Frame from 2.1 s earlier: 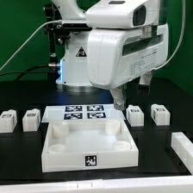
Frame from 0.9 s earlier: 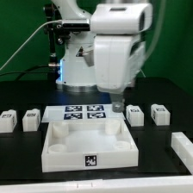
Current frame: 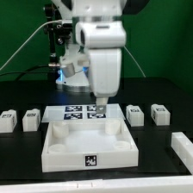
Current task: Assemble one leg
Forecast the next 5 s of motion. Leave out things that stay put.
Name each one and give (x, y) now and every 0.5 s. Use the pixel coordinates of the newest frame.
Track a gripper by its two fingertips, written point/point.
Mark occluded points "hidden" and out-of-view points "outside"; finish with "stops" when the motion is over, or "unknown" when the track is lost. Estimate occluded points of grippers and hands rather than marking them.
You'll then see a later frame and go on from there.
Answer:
white square tabletop: (89, 144) (89, 144) (89, 144) (90, 147) (90, 147) (106, 152) (135, 160) (139, 159) stops
gripper: (99, 112)/(94, 102) (88, 132)/(86, 120) (85, 134)/(84, 124) (84, 130)/(84, 128) (84, 129)/(84, 128) (101, 133)/(100, 132) (127, 141)/(126, 140) (129, 140)/(128, 139) (129, 145)/(126, 135) (130, 147)/(125, 133) (130, 146)/(126, 133)

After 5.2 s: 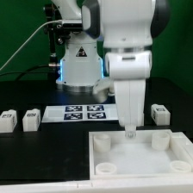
white table leg with tags: (160, 114) (160, 114) (160, 114) (160, 114) (160, 114) (160, 114) (160, 114) (160, 114) (160, 114) (160, 114) (159, 104)
gripper: (132, 133)/(131, 121) (150, 111)/(163, 102) (155, 108)/(182, 102) (157, 111)/(187, 107) (160, 106)/(189, 103) (155, 104)/(184, 102) (151, 112)/(178, 111) (148, 115)/(175, 114) (154, 115)/(169, 114) (156, 115)/(168, 114) (156, 110)/(168, 110)

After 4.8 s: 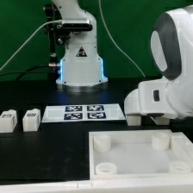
white table leg with tags: (159, 114) (158, 89) (157, 70) (156, 67) (167, 75) (181, 85) (182, 96) (185, 128) (182, 138) (182, 145) (182, 146)
gripper: (156, 115)/(168, 114) (156, 92)/(169, 90) (147, 63)/(162, 61) (148, 60)/(164, 58) (159, 64)/(175, 62) (171, 74)/(188, 72) (172, 81)/(189, 79) (173, 117)/(190, 114) (172, 124)/(189, 122) (171, 133)/(188, 131) (172, 135)/(191, 132)

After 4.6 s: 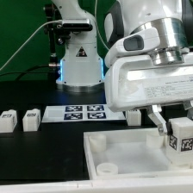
white square tabletop: (136, 158) (137, 158) (138, 158) (139, 159) (139, 159) (139, 159) (139, 159) (139, 158) (140, 159) stops
white table leg with tags: (182, 146) (182, 147) (183, 147) (183, 147) (184, 147) (184, 147) (184, 148) (184, 148) (183, 148) (182, 148) (185, 148)
gripper: (171, 134)/(188, 131) (167, 135)/outside (163, 136)/outside (162, 135)/outside (165, 116)/outside (165, 135)/outside (165, 140)/outside (175, 138)/(191, 134) (175, 138)/outside (175, 135)/(191, 140) (187, 136)/outside

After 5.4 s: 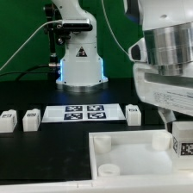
gripper: (177, 133)/outside (166, 134)/outside (170, 142)/outside (176, 140)/outside (172, 140)/(189, 143) (172, 140)/(189, 143) (164, 139)/outside (161, 142)/outside (172, 144)/outside (177, 143)/outside (175, 141)/outside

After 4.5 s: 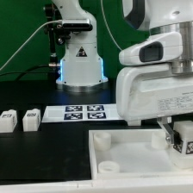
gripper: (177, 143)/outside (175, 141)/outside (182, 140)/(191, 145) (176, 140)/outside (160, 144)/outside (164, 147)/outside (172, 145)/outside (175, 142)/outside (184, 142)/(191, 148) (185, 142)/(191, 149) (170, 143)/outside

